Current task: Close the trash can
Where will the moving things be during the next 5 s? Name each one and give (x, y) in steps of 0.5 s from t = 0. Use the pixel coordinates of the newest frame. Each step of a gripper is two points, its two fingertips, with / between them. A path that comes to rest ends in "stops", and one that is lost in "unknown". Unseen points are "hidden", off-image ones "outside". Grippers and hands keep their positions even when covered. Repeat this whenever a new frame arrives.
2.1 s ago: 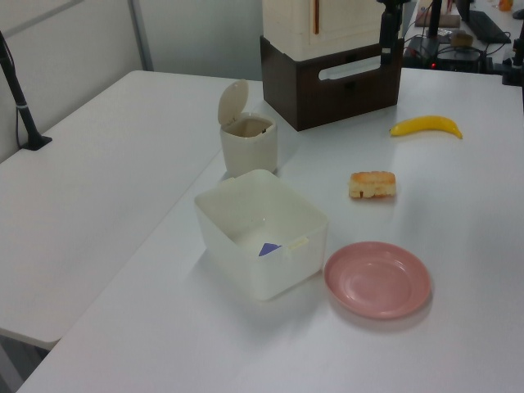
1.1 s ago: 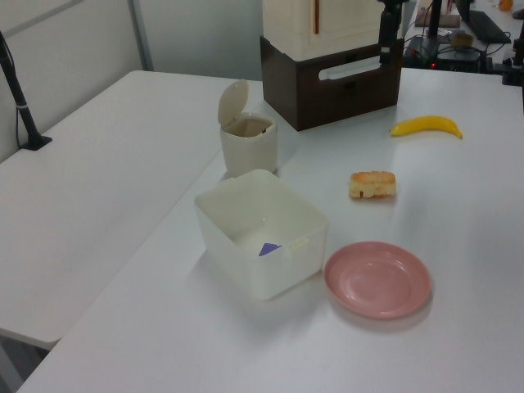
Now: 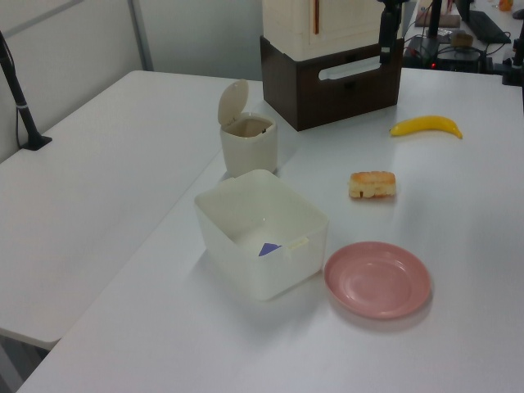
gripper: (390, 49)/(384, 63) (390, 49)/(384, 63) (390, 49)/(384, 63) (389, 54)/(383, 68) (366, 71)/(360, 85) (330, 92)/(329, 99) (291, 82)/(291, 83) (261, 67)/(261, 68) (258, 72)/(257, 72) (247, 64)/(247, 64) (235, 47)/(235, 47)

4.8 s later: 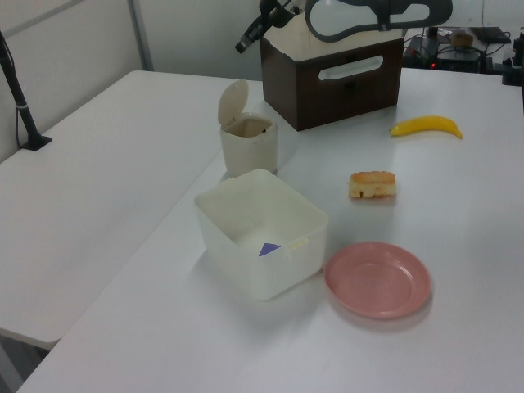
gripper: (240, 50)/(240, 50) (232, 54)/(232, 54) (231, 61)/(231, 61) (231, 68)/(230, 69) (235, 80)/(235, 80) (236, 83)/(236, 83) (240, 88)/(240, 88) (242, 94)/(241, 94) (248, 101)/(248, 102) (251, 108)/(251, 108) (255, 109)/(255, 109)

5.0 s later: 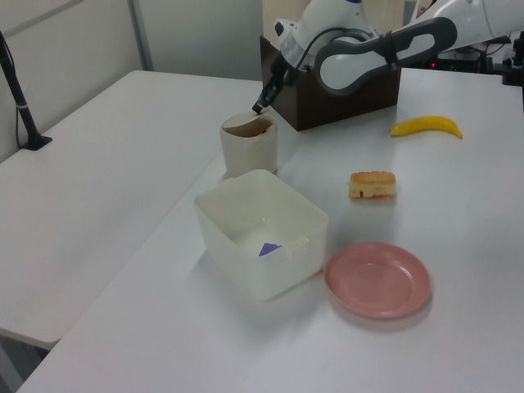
gripper: (256, 110)/(256, 110) (263, 118)/(262, 118) (266, 124)/(266, 124) (268, 125)/(268, 125) (268, 124)/(268, 124) (261, 110)/(261, 111) (261, 107)/(261, 107) (296, 79)/(296, 79) (348, 60)/(348, 61) (370, 68)/(370, 68) (381, 75)/(381, 75)

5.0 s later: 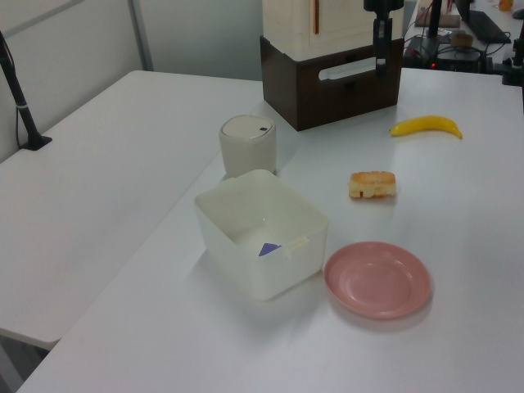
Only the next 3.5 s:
gripper: (380, 75)/(380, 75) (371, 79)/(371, 79) (374, 71)/(372, 74) (386, 44)/(372, 55) (390, 32)/(376, 42) stops

